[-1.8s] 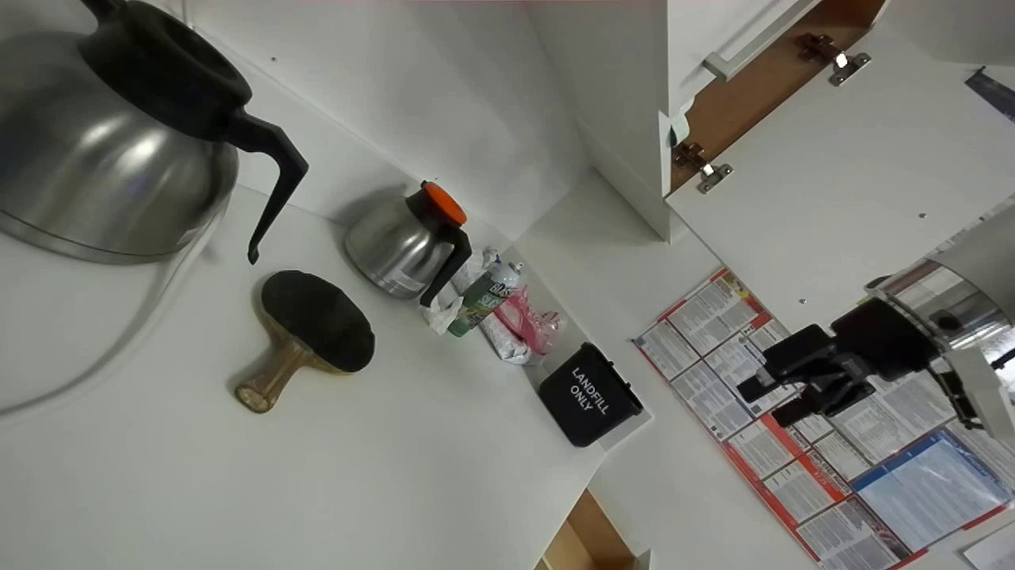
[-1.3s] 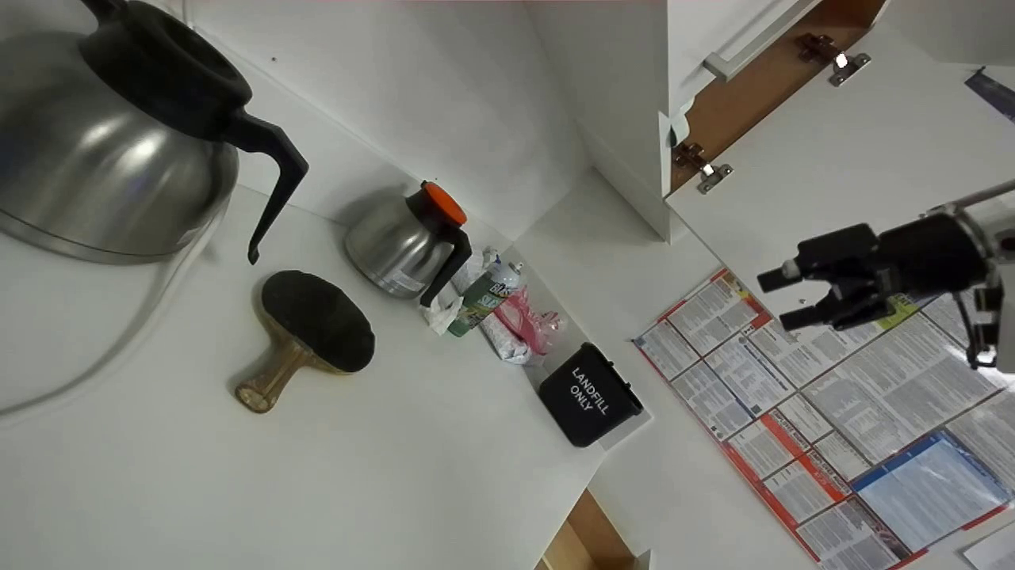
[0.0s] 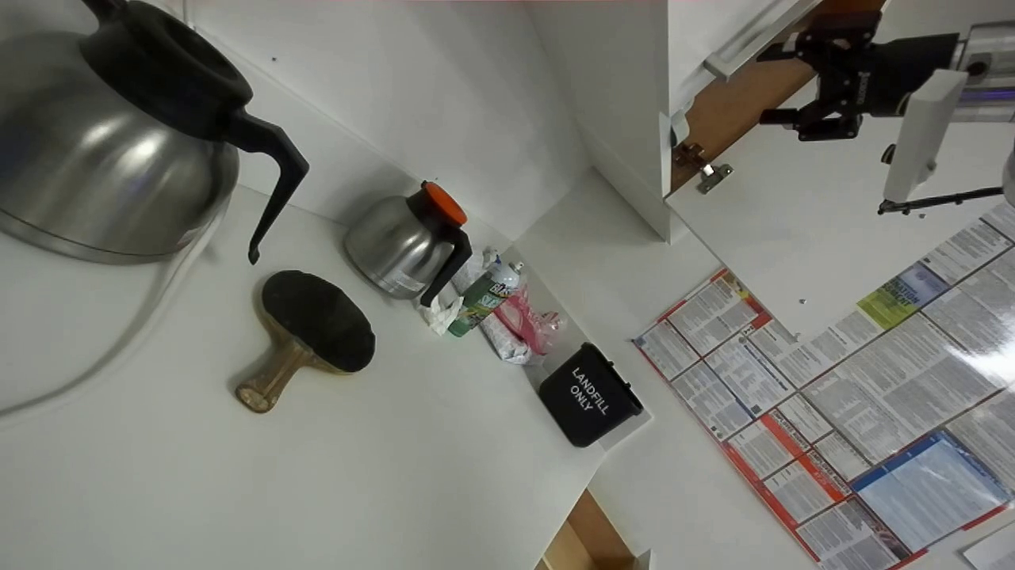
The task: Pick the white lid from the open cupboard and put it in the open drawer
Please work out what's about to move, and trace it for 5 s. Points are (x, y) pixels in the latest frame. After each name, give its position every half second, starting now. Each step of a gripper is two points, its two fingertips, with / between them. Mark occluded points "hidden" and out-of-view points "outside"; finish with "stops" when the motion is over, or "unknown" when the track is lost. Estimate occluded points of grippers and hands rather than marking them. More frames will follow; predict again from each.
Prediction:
white round lid: (666, 122) (666, 122) (666, 122) (666, 122) (666, 122) (671, 123) (697, 131) (750, 165) (727, 237) (705, 302) (688, 339)
gripper: (764, 112)/(761, 54) (737, 122)/(731, 67) (728, 121)/(720, 71) (711, 120)/(703, 71) (691, 115)/(682, 74) (684, 106)/(679, 82) (719, 114)/(713, 91) (786, 157)/(779, 135) (767, 233)/(757, 211) (724, 303)/(712, 281) (695, 350)/(681, 328)

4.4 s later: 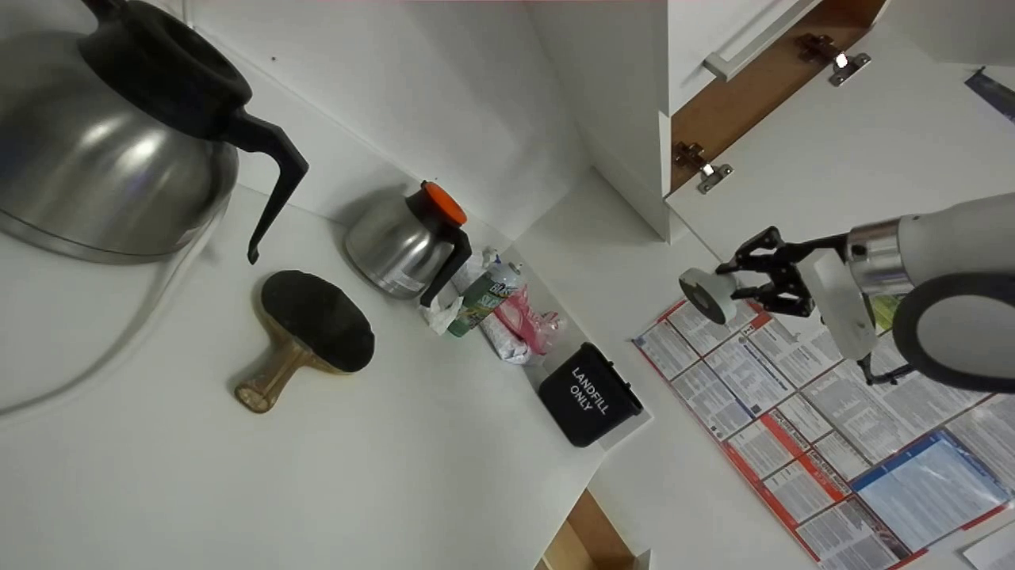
white round lid: (709, 295) (692, 331) (674, 368) (662, 394) (661, 411) (656, 466) (640, 510) (624, 533) (617, 540) (596, 548) (570, 559)
gripper: (732, 291)/(720, 269) (700, 343)/(686, 320) (685, 380)/(670, 359) (682, 388)/(666, 368) (679, 403)/(662, 383) (676, 462)/(659, 442) (662, 505)/(645, 484) (639, 531)/(621, 511) (635, 534)/(618, 514) (618, 539)/(602, 518) (604, 556)/(585, 530)

